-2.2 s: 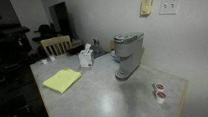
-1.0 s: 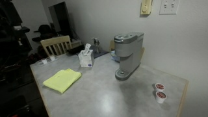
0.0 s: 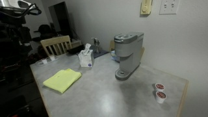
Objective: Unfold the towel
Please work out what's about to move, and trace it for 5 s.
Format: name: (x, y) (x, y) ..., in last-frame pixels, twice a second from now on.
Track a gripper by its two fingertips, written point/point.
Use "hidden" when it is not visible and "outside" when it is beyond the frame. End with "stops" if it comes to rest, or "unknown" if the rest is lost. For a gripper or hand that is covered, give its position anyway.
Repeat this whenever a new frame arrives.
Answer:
gripper: (29, 50)/(19, 47) (29, 50)/(19, 47) (36, 56)/(27, 52) (44, 64)/(36, 60) (47, 67)/(39, 63) (47, 66)/(39, 62) (48, 67)/(40, 63) (51, 68)/(44, 64) (54, 68)/(47, 64) (55, 70)/(49, 65) (57, 70)/(51, 67)

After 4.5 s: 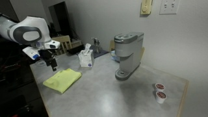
gripper: (55, 70)/(49, 65) (57, 70)/(51, 67) (61, 71)/(55, 68) (65, 72)/(59, 70) (65, 73)/(59, 70) (64, 74)/(61, 72) (64, 74)/(63, 73) (65, 74)/(63, 73) (66, 73)/(62, 71) (67, 73)/(61, 70) (66, 73)/(63, 72)

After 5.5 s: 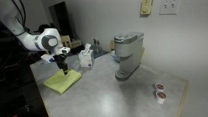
yellow towel: (63, 81) (63, 81) (63, 81) (63, 81) (63, 81) (63, 81) (63, 80) (62, 80) (61, 79) (60, 81) (59, 83)
gripper: (66, 73)/(63, 72) (67, 71)/(62, 69) (66, 71)/(63, 69) (66, 72)/(61, 69) (65, 73)/(61, 70) (64, 73)/(62, 72) (63, 73)/(63, 72) (62, 70)/(61, 70) (61, 69)/(61, 69) (60, 72)/(60, 72) (58, 77)/(57, 77)

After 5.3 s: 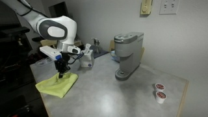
yellow towel: (58, 85) (59, 84) (59, 83) (60, 83) (61, 84) (62, 84) (62, 84) (62, 85) (63, 85) (61, 86) (59, 86)
gripper: (61, 77)/(60, 77) (65, 75)/(64, 75) (64, 76)/(64, 75) (65, 76)/(65, 75) (68, 76)/(68, 75) (70, 77)/(70, 76) (70, 77)/(70, 77) (69, 79)/(69, 78) (69, 81)/(69, 80) (66, 81)/(66, 80) (63, 80)/(63, 79)

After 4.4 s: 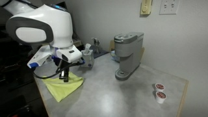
yellow towel: (62, 85) (59, 86) (59, 86) (59, 86) (58, 88) (61, 96) (62, 100) (64, 101) (69, 100) stops
gripper: (67, 81)/(67, 80) (63, 80)/(63, 80) (62, 78)/(61, 77) (63, 76)/(63, 76) (64, 79)/(63, 79) (64, 87)/(63, 86) (63, 95)/(61, 94) (67, 93)/(55, 89) (77, 87)/(63, 81) (72, 79)/(62, 72) (64, 64)/(57, 58)

